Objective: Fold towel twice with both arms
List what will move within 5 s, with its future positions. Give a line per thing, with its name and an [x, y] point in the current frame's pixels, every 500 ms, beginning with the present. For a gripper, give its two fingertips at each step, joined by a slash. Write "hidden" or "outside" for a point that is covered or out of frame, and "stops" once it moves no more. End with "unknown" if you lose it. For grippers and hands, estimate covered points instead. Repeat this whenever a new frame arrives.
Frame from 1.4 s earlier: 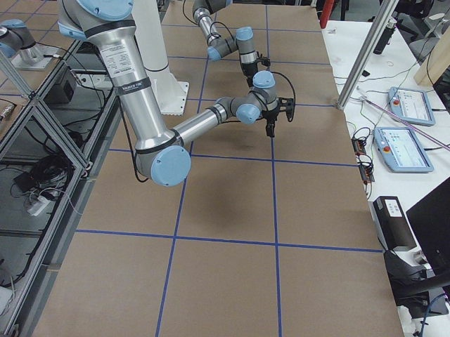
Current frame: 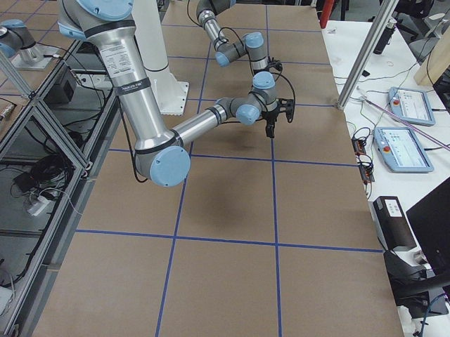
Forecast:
robot's left gripper: [269, 100]/[269, 100] [272, 100]/[272, 100] [273, 102]/[273, 102] [272, 98]/[277, 103] [270, 93]/[276, 100] [270, 73]/[272, 83] [271, 43]/[269, 52] [270, 17]/[265, 24] [260, 1]/[255, 7] outside outside
robot's right gripper: [274, 122]/[272, 137] [275, 122]/[272, 137] [275, 122]/[272, 137] [274, 122]/[272, 137] [274, 123]/[272, 138] [277, 130]/[277, 145] [284, 147]/[289, 163] [278, 180]/[287, 200] [259, 214]/[267, 238] [246, 229]/[252, 254] [247, 228]/[251, 254]

